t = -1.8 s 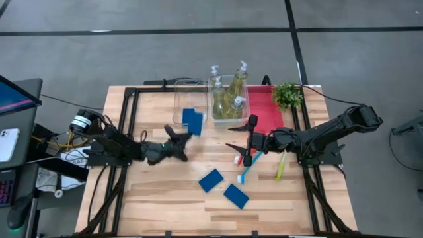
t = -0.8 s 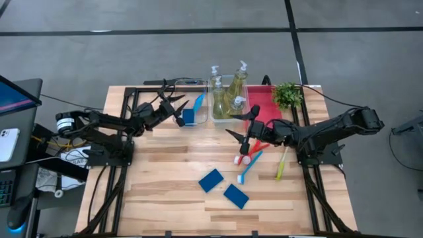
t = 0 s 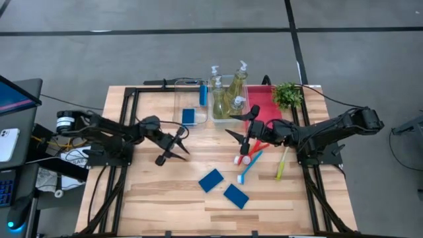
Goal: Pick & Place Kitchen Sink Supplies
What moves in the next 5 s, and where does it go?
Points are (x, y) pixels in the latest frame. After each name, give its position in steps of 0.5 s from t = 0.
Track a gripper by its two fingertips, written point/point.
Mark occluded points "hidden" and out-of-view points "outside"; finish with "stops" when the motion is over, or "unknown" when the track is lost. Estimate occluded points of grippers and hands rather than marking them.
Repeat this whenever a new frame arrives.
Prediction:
blue sponge: (211, 180) (211, 180) (211, 180) (211, 179) (212, 169) (207, 161) (207, 162) (208, 160) (210, 151) (207, 138) (197, 119)
left gripper: (190, 155)/(187, 161) (198, 165)/(195, 171) (206, 178)/(202, 185) (208, 178)/(204, 185) (208, 168)/(206, 173) (201, 162)/(200, 169) (203, 167)/(202, 175) (206, 166)/(206, 172) (209, 158)/(209, 160) (206, 147)/(207, 149) (199, 130)/(200, 132)
right gripper: (229, 116)/(225, 130) (228, 120)/(225, 133) (227, 128)/(225, 141) (227, 128)/(225, 141) (227, 128)/(225, 141) (227, 128)/(225, 142) (227, 129)/(225, 142) (227, 128)/(225, 141) (227, 127)/(225, 141) (227, 125)/(225, 138) (227, 119)/(224, 133)

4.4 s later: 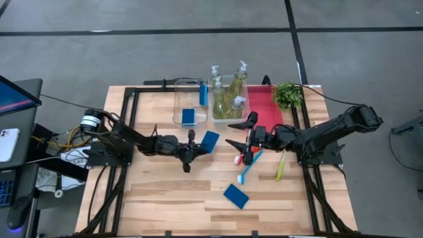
blue sponge: (203, 95) (203, 95) (203, 95) (203, 95) (196, 98) (192, 99) stops
blue sponge: (210, 142) (199, 123) (186, 95) (191, 110) (192, 115) stops
left gripper: (208, 150)/(208, 152) (200, 133)/(201, 135) (190, 103)/(191, 105) (192, 102)/(191, 110) (200, 129)/(199, 136) (205, 143)/(204, 148) (207, 146)/(206, 150) (209, 148)/(208, 152) (205, 148)/(203, 152) (196, 147)/(195, 152) (187, 153)/(185, 158)
right gripper: (227, 126)/(225, 139) (227, 120)/(224, 134) (228, 113)/(224, 125) (228, 113)/(224, 126) (231, 111)/(225, 124) (231, 111)/(225, 124) (231, 114)/(224, 128) (230, 118)/(224, 131) (225, 131)/(221, 144) (219, 148)/(218, 163) (216, 158)/(216, 172)

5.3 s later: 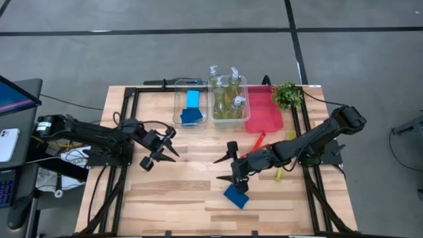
left gripper: (180, 157)/(176, 162) (178, 157)/(175, 162) (177, 156)/(174, 162) (177, 153)/(173, 159) (177, 149)/(174, 155) stops
right gripper: (213, 163)/(215, 177) (212, 162)/(215, 176) (211, 161)/(213, 176) (209, 158)/(210, 173) (207, 155)/(208, 170) (207, 162)/(210, 177) (207, 167)/(212, 182) (207, 167)/(212, 182) (208, 171)/(215, 186) (211, 179)/(220, 193) (213, 183)/(224, 196)

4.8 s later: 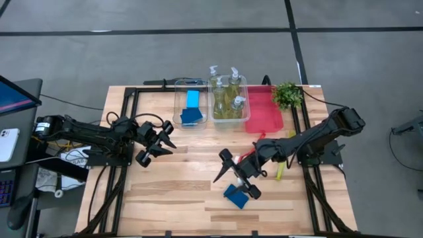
left gripper: (177, 148)/(174, 153) (177, 148)/(174, 153) (177, 148)/(174, 153) (177, 148)/(174, 153) (177, 148)/(173, 153) (176, 148)/(172, 153) (175, 147)/(172, 153) (160, 143)/(157, 149) (168, 131)/(166, 136) (174, 121)/(173, 126) (174, 121)/(173, 126)
right gripper: (213, 183)/(224, 196) (214, 182)/(225, 196) (214, 182)/(225, 196) (214, 181)/(225, 196) (214, 181)/(226, 195) (215, 180)/(226, 195) (215, 180)/(226, 195) (213, 157)/(219, 172) (221, 157)/(224, 172) (228, 160)/(228, 175) (229, 175)/(231, 190)

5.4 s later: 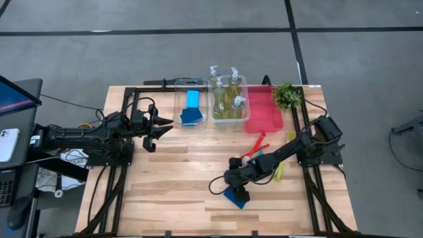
blue sponge: (236, 196) (236, 198) (235, 199) (219, 190) (201, 167) (199, 143) (196, 120) (196, 108) (198, 113) stops
right gripper: (229, 184)/(235, 199) (230, 187)/(236, 198) (231, 188)/(237, 196) (216, 182)/(222, 189) (201, 161)/(205, 168) (200, 138)/(201, 146) (199, 116)/(197, 123) (202, 109)/(198, 116) (210, 124)/(207, 132) (243, 149)/(236, 163) (267, 150)/(258, 165)

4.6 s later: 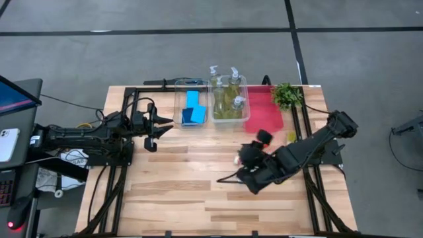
yellow-green dish brush: (285, 155) (285, 155) (285, 155) (285, 155) (285, 155) (285, 155) (284, 155) (283, 155) (282, 156) (280, 157) (274, 150)
right gripper: (250, 153)/(241, 169) (269, 150)/(261, 164) (284, 145)/(276, 159) (289, 149)/(281, 163) (289, 153)/(279, 166) (287, 157)/(277, 168) (286, 161)/(278, 167) (284, 163)/(280, 165) (283, 165)/(280, 167) (281, 166)/(278, 168) (277, 160)/(274, 162)

